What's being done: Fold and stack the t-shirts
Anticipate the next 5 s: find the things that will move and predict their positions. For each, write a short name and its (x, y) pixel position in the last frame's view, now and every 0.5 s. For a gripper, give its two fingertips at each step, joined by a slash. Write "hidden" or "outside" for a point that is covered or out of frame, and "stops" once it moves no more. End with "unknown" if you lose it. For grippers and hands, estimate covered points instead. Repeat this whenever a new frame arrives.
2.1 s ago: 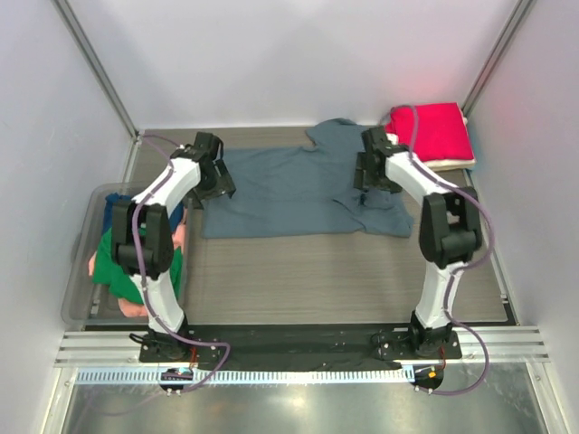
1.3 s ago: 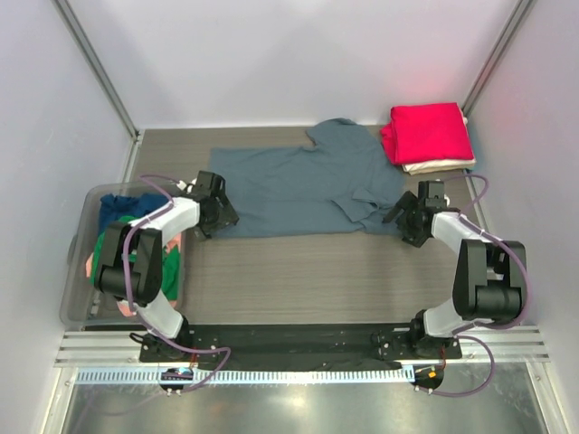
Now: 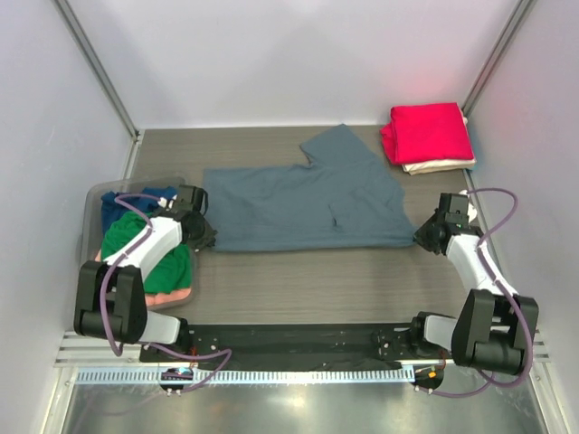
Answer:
slate blue t-shirt: (313, 201) (313, 208) (313, 208) (313, 208) (313, 208) (313, 208) (313, 208) (314, 208) (315, 208) (314, 210) (312, 216)
robot's left gripper: (211, 244)/(211, 244) (192, 227)/(213, 214) (204, 252)/(223, 241) (195, 259)/(212, 244) (199, 260)/(216, 245) (196, 235)/(213, 222) (206, 164)/(221, 154) (208, 171)/(220, 164) (209, 174)/(213, 172) (216, 170)/(216, 170) (213, 179)/(213, 179)
robot's right gripper: (417, 240)/(418, 241) (401, 196)/(422, 210) (359, 114)/(381, 121) (343, 132)/(363, 136) (334, 131)/(343, 132) (342, 135)/(342, 135) (347, 107)/(347, 107) (346, 122)/(346, 122) (356, 127)/(356, 127) (372, 129)/(372, 129) (384, 156)/(384, 156)

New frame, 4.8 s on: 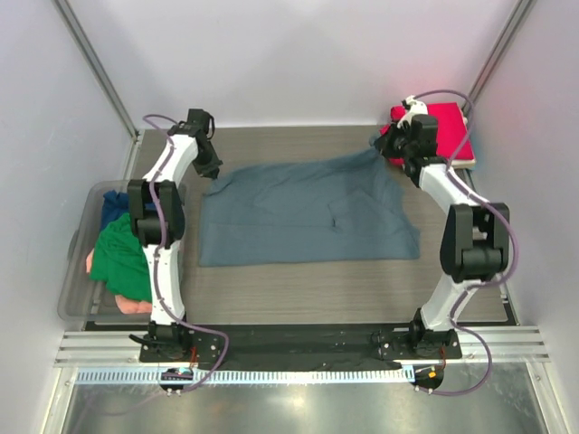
slate blue t-shirt: (313, 212) (310, 224) (313, 227) (313, 227) (301, 210) (309, 223) (316, 230) stops
robot's left gripper: (216, 177)/(216, 177) (210, 198)/(210, 198) (202, 209)/(213, 205) (213, 200)/(230, 194) (237, 223)/(252, 220) (288, 267)/(303, 263) (309, 278)/(326, 274) (279, 268)/(297, 266) (274, 313)/(291, 314) (276, 317)/(291, 316) (275, 313)/(292, 311)
robot's right gripper: (378, 142)/(378, 142) (392, 179)/(392, 179) (395, 213)/(410, 221) (372, 218)/(391, 232) (358, 194)/(376, 206) (318, 149)/(336, 157) (304, 151)/(324, 156) (319, 142)/(342, 151) (352, 264)/(377, 276) (359, 293)/(380, 305) (358, 306)/(366, 310)

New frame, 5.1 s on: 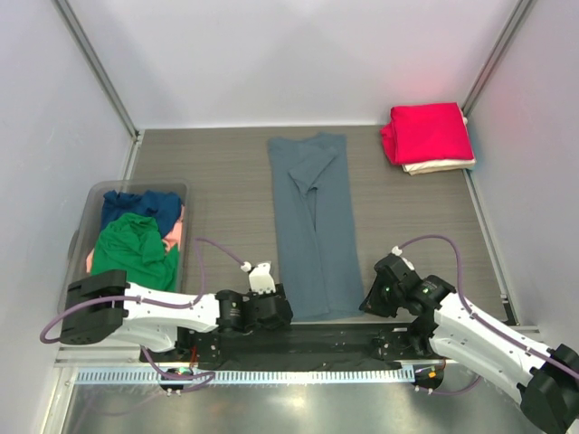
slate blue t-shirt: (316, 230) (315, 218) (313, 203) (312, 195) (312, 192) (312, 192) (312, 192) (312, 192) (312, 194) (315, 212) (317, 226)
robot's left gripper: (279, 313)/(292, 312) (287, 309)/(287, 309) (273, 254)/(273, 254) (272, 209)/(272, 209) (275, 191)/(277, 191) (256, 170)/(270, 167) (269, 250)/(283, 247) (271, 246)/(286, 242) (275, 243)/(286, 240) (288, 248)/(288, 248) (283, 260)/(283, 260)
robot's right gripper: (361, 309)/(364, 310) (364, 304)/(364, 304) (356, 244)/(356, 244) (353, 201)/(354, 201) (349, 188)/(353, 190) (356, 161)/(375, 171) (351, 244)/(369, 253) (349, 235)/(354, 238) (350, 238)/(351, 238) (357, 238)/(358, 238) (369, 257)/(370, 257)

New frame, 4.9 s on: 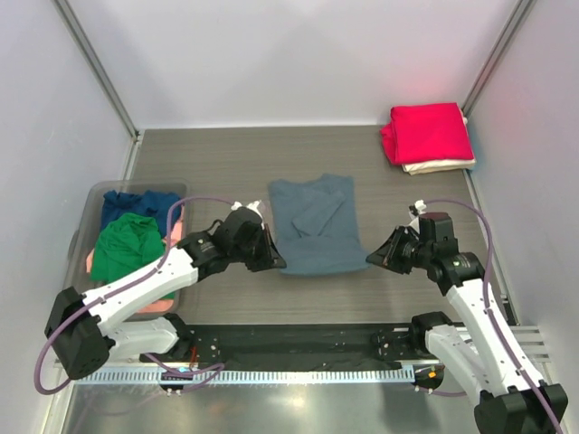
slate blue t-shirt: (318, 227) (317, 221) (316, 215) (315, 210) (315, 208) (314, 210) (314, 211) (314, 211) (318, 206) (335, 190) (351, 174)
robot's left gripper: (284, 263)/(284, 263) (278, 223)/(278, 223) (276, 203)/(277, 202) (267, 184)/(280, 178) (264, 185)/(281, 178) (288, 231)/(298, 226) (273, 179)/(295, 176) (235, 226)/(259, 224) (226, 235)/(251, 233) (218, 242)/(243, 241) (207, 246)/(232, 246)
robot's right gripper: (369, 258)/(370, 259) (366, 217)/(367, 217) (357, 192)/(357, 193) (341, 165)/(358, 176) (338, 181)/(355, 189) (340, 231)/(345, 235) (340, 186)/(364, 196) (349, 183)/(370, 193) (335, 178)/(350, 185) (333, 198)/(334, 198) (355, 156)/(356, 156)

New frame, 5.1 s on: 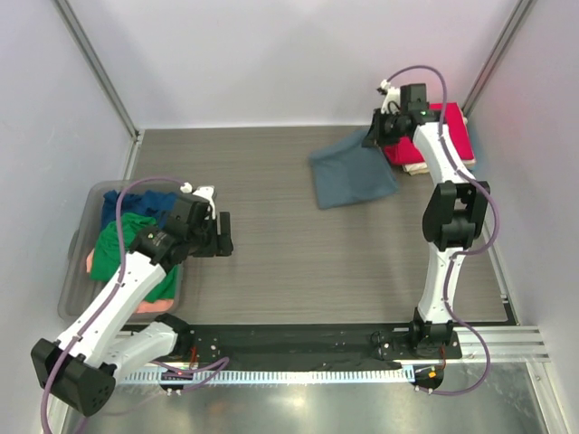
slate blue t-shirt: (354, 172) (391, 142) (415, 125) (422, 124) (423, 127) stops
robot's right gripper: (365, 145)/(366, 145) (409, 118)/(411, 118) (429, 94)/(431, 94) (444, 97)/(446, 97) (448, 103)/(449, 103) (445, 111)/(470, 114) (492, 60)/(522, 69) (419, 103)/(435, 109) (456, 125)/(471, 134) (486, 83)/(506, 98) (417, 100)/(445, 112)

